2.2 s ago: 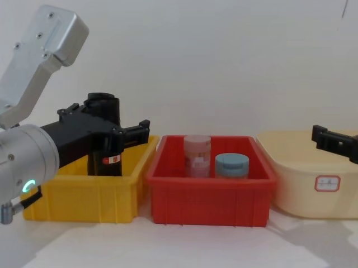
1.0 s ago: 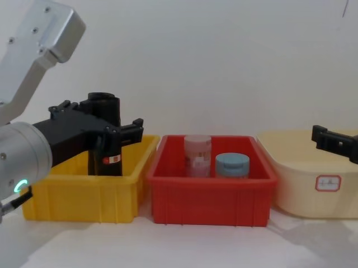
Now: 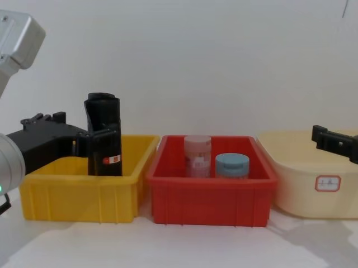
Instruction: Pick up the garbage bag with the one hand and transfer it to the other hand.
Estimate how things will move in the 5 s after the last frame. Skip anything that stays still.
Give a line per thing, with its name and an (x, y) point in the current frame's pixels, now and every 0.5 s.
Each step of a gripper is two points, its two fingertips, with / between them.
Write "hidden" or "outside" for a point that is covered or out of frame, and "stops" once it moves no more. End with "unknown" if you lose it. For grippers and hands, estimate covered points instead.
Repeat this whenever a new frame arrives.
black garbage bag roll: (105, 151) (105, 151) (105, 151) (107, 150) (110, 142) (119, 114) (150, 79) (206, 66) (246, 65) (276, 71) (305, 76)
robot's left gripper: (68, 116)/(117, 129) (76, 116)/(122, 126) (82, 120)/(125, 129) (96, 122)/(133, 129) (108, 117)/(129, 121) (112, 84)/(131, 89) (152, 45)/(170, 51) (209, 32)/(227, 38) (275, 31)/(294, 37) (306, 38)/(326, 42) (312, 43)/(332, 45)

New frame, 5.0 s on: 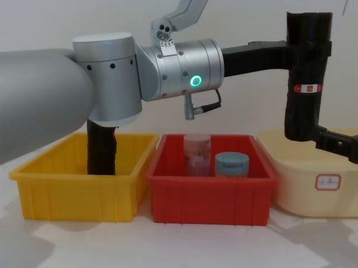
black garbage bag roll: (305, 76) (308, 78) (308, 79) (308, 79) (308, 79) (308, 79) (308, 79) (318, 78) (327, 77) hidden hidden
robot's left gripper: (312, 43)/(332, 45) (313, 44)/(333, 46) (314, 45)/(334, 47) (314, 45)/(334, 47) (314, 45)/(334, 46) (314, 45)/(334, 46) (310, 44)/(340, 47) (303, 44)/(346, 48) stops
robot's right gripper: (313, 127)/outside (305, 125)/(356, 117) (290, 126)/(340, 118) (280, 121)/(328, 115) (272, 115)/(319, 110) (278, 111)/(306, 109) (279, 111)/(303, 108) (280, 110)/(303, 108) (301, 108)/(325, 105) (356, 99)/outside outside

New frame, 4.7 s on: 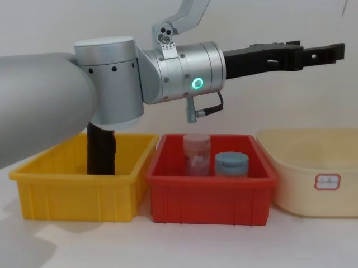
robot's left gripper: (303, 44)/(346, 48) (303, 44)/(346, 48) (303, 44)/(346, 48) (295, 41)/(338, 46) (252, 27)/(295, 36) (190, 29)/(233, 40) (163, 32)/(206, 45) (155, 33)/(198, 45) (153, 33)/(196, 46) stops
robot's right gripper: outside outside outside (352, 75)/outside (327, 88)/outside (286, 101)/(332, 86) (247, 118)/(292, 106) (230, 134)/(275, 122) (220, 147)/(266, 134) (215, 154)/(260, 142) (205, 156)/(249, 143)

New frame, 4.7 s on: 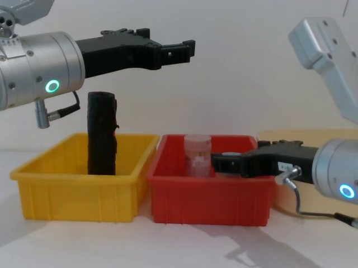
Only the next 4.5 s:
small jar with blue lid: (232, 181) (232, 181) (232, 181) (232, 181) (232, 181) (232, 181) (236, 174) (246, 122) (279, 143) (311, 164)
robot's right gripper: (212, 156)/(256, 143) (201, 155)/(245, 141) (198, 155)/(241, 143) (206, 155)/(248, 145) (207, 159)/(248, 147) (212, 160)/(243, 148) (218, 152)/(246, 141) (234, 93)/(263, 87) (279, 64)/(309, 60) (294, 95)/(330, 85)

